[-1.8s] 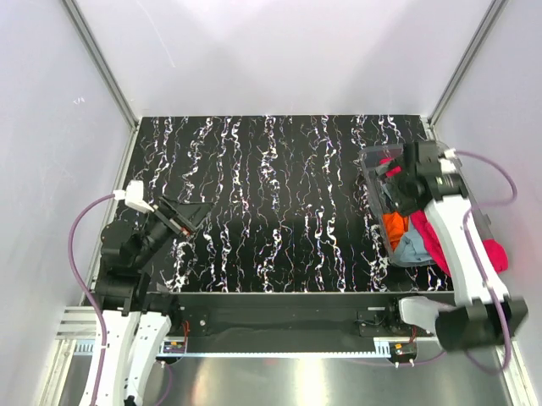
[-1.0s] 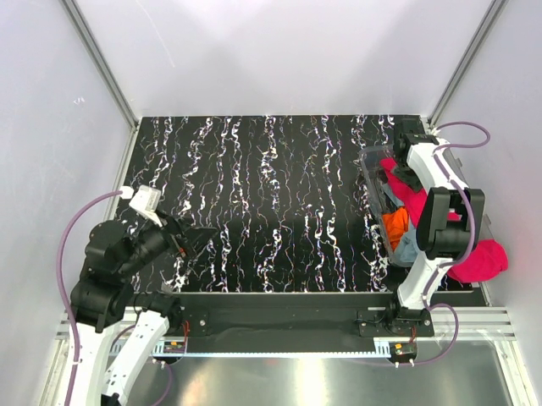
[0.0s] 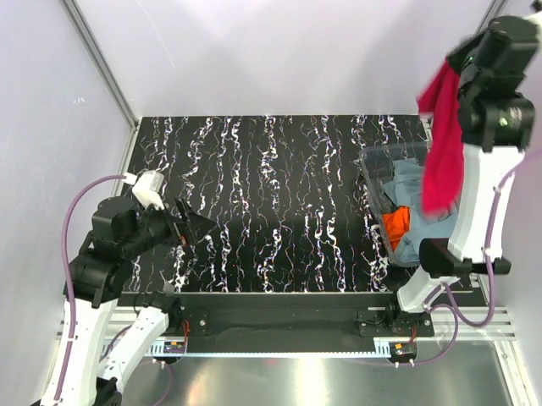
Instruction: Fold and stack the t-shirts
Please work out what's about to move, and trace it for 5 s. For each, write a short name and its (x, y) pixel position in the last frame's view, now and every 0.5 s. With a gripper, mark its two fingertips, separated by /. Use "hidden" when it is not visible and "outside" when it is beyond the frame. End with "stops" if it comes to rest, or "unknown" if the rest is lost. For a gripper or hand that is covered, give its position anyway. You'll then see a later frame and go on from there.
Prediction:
red t-shirt: (445, 135) (313, 127) (290, 189) (282, 211) (282, 211) (280, 205) (273, 167) (253, 153) (252, 157) (275, 190) (285, 205)
robot's left gripper: (190, 221)/(215, 221) (180, 222)/(203, 212) (220, 230)/(239, 217) (260, 195)/(278, 195) (279, 198)/(295, 203) (283, 188)/(283, 188) (209, 155)/(209, 155) (159, 170)/(159, 170) (198, 180)/(198, 180) (264, 234)/(284, 241) (204, 195)/(227, 187)
robot's right gripper: (464, 40)/(464, 40) (361, 105)/(363, 107) (324, 226)/(339, 236) (313, 202)/(328, 210) (312, 205)/(321, 209) (320, 197)/(320, 197) (348, 124)/(348, 124) (308, 40)/(308, 40) (314, 78)/(314, 78) (337, 155)/(349, 160) (310, 169)/(326, 172)

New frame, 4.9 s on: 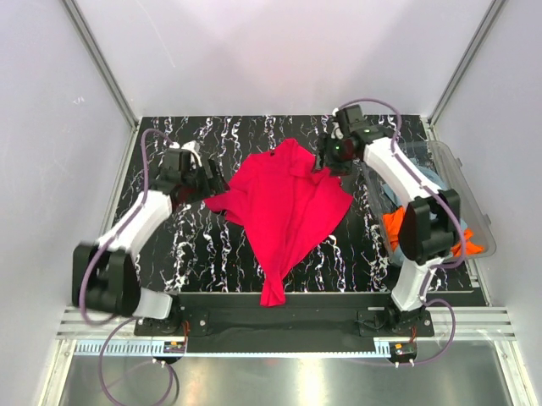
red t-shirt: (285, 205) (285, 205) (285, 205) (280, 202) (276, 197) (279, 187) (280, 200) (281, 204) (280, 202) (278, 203) (275, 203)
robot's left gripper: (206, 195)/(229, 188) (209, 192)/(232, 184) (226, 195)/(226, 194) (190, 168)/(190, 168) (177, 161)/(177, 161) (179, 123)/(179, 123) (191, 118)/(191, 118) (192, 171)/(192, 171) (191, 190)/(191, 190) (191, 204)/(191, 204) (192, 202)/(192, 202)
robot's right gripper: (314, 172)/(329, 175) (311, 189)/(326, 193) (311, 211)/(326, 215) (327, 206)/(327, 206) (347, 174)/(347, 174) (363, 168)/(363, 168) (396, 184)/(396, 184) (331, 163)/(334, 164) (340, 176)/(360, 176) (309, 234)/(326, 237) (307, 245)/(317, 248)

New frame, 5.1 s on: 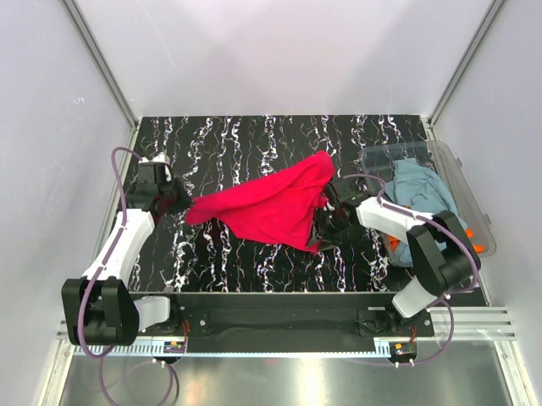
red t-shirt: (275, 203) (275, 205) (275, 206) (275, 206) (277, 210) (279, 213) (279, 213) (279, 213) (279, 213) (278, 212) (273, 198)
robot's left gripper: (193, 202)/(193, 202) (195, 203)/(195, 203) (196, 205)/(196, 205) (198, 209)/(198, 209) (190, 225)/(211, 213) (178, 241)/(186, 233) (186, 251)/(195, 233) (199, 251)/(204, 233) (201, 247)/(202, 240) (196, 233)/(196, 233) (176, 142)/(176, 142)
robot's right gripper: (307, 246)/(317, 249) (309, 249)/(320, 253) (318, 254)/(325, 256) (318, 253)/(318, 253) (327, 253)/(327, 253) (335, 254)/(335, 254) (334, 252)/(334, 252) (334, 252)/(334, 252) (334, 252)/(334, 252) (332, 242)/(332, 242) (347, 134)/(347, 134)

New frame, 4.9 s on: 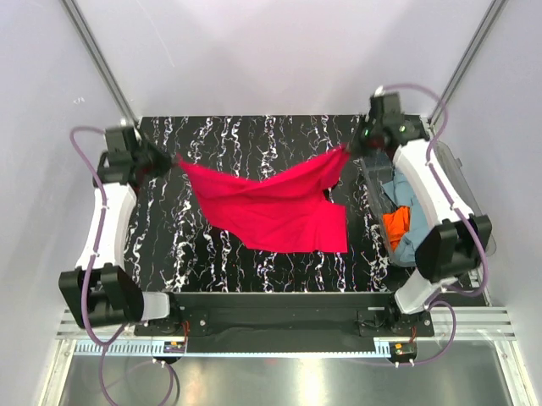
red t-shirt: (273, 206) (275, 162) (275, 137) (263, 197) (263, 204) (264, 200) (265, 193) (265, 189) (265, 189) (265, 190) (263, 185)
robot's left gripper: (179, 159)/(179, 159) outside (175, 121)/(175, 121) (200, 281)/(203, 271) (181, 242)/(191, 231) (210, 223)/(223, 216) (202, 196)/(218, 186) (172, 218)/(188, 210) (180, 240)/(194, 234) (181, 241)/(190, 236) (184, 235)/(184, 235)
robot's right gripper: (344, 151)/(344, 151) (366, 34)/(366, 34) (355, 130)/(355, 130) (343, 231)/(343, 231) (347, 238)/(347, 238) (348, 235)/(348, 235) (350, 227)/(350, 227) (349, 229)/(349, 229) (349, 232)/(349, 232) stops

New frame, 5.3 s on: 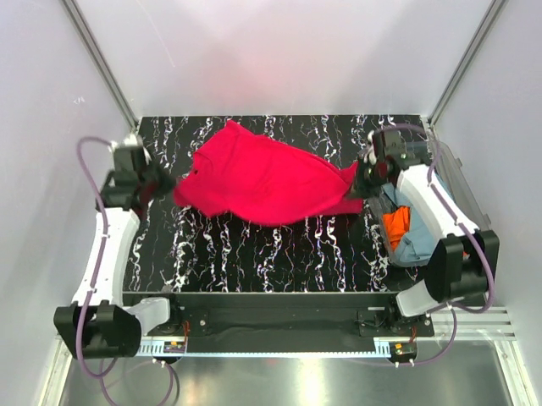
red t-shirt: (261, 178) (242, 157) (186, 207) (249, 224) (272, 221) (270, 206) (250, 111) (225, 138) (238, 198) (273, 197) (274, 194)
robot's left gripper: (177, 180)/(177, 180) (147, 72)/(147, 72) (16, 112)/(16, 112) (179, 72)/(179, 72) (214, 134)/(214, 134) (212, 119)/(212, 119) (150, 22)/(150, 22) (2, 60)/(2, 60) (147, 60)/(147, 60) (206, 138)/(206, 138) (210, 120)/(210, 120)
robot's right gripper: (346, 197)/(346, 197) (363, 131)/(363, 131) (397, 159)/(397, 159) (353, 137)/(353, 137) (342, 151)/(342, 151) (345, 137)/(345, 137) (366, 79)/(366, 79) (392, 82)/(392, 82) (354, 93)/(354, 93) (334, 133)/(334, 133) (346, 125)/(346, 125)

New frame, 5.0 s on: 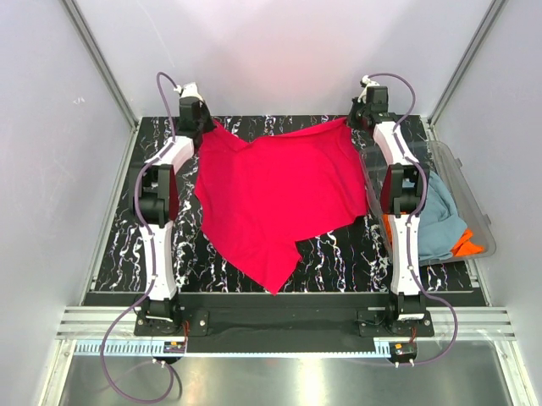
red t-shirt: (274, 194) (259, 178) (248, 169) (250, 176) (250, 188) (246, 211) (238, 224) (242, 214) (245, 209) (243, 213) (245, 216)
robot's left gripper: (210, 120)/(210, 120) (177, 107)/(177, 107) (191, 107)/(191, 107) (209, 149)/(209, 149) (197, 170)/(197, 170) (182, 196)/(182, 196) (179, 163)/(179, 163) (188, 145)/(188, 145) (189, 130)/(189, 130) (185, 142)/(185, 142) (182, 163)/(182, 163)
robot's right gripper: (346, 123)/(346, 123) (338, 120)/(338, 120) (330, 140)/(330, 140) (332, 157)/(332, 157) (329, 182)/(329, 182) (334, 205)/(334, 205) (331, 177)/(331, 177) (330, 148)/(330, 148) (331, 142)/(331, 142) (331, 156)/(331, 156) (334, 150)/(334, 150)

